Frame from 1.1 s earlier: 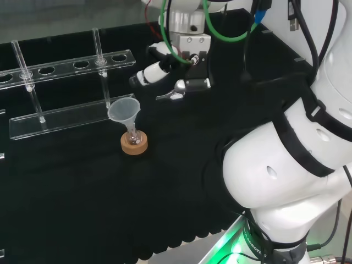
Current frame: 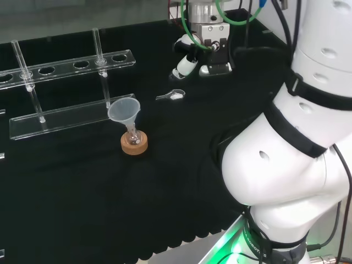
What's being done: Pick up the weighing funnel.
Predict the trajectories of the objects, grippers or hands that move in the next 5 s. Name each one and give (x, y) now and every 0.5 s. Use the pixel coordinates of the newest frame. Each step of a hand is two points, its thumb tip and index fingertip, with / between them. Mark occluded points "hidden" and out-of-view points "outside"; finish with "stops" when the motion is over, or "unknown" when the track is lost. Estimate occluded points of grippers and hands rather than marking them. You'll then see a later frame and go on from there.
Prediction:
white and black robot hand: (171, 81)/(182, 62) (172, 86)/(180, 69) (173, 96)/(179, 78) (174, 99)/(179, 82) (174, 98)/(179, 82) (176, 100)/(179, 84) (177, 101)/(180, 85) (177, 102)/(180, 87) (177, 102)/(179, 89) (177, 101)/(180, 88) (178, 98)/(181, 85)

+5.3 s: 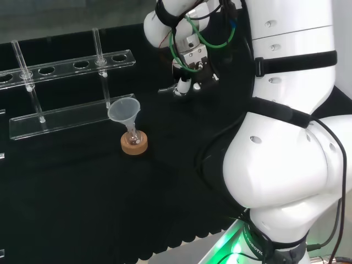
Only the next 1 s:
glass weighing funnel with white powder: (174, 90) (175, 84) (178, 79)
white and black robot hand: (179, 96)/(181, 84) (179, 90)/(183, 78) (182, 86)/(185, 73)

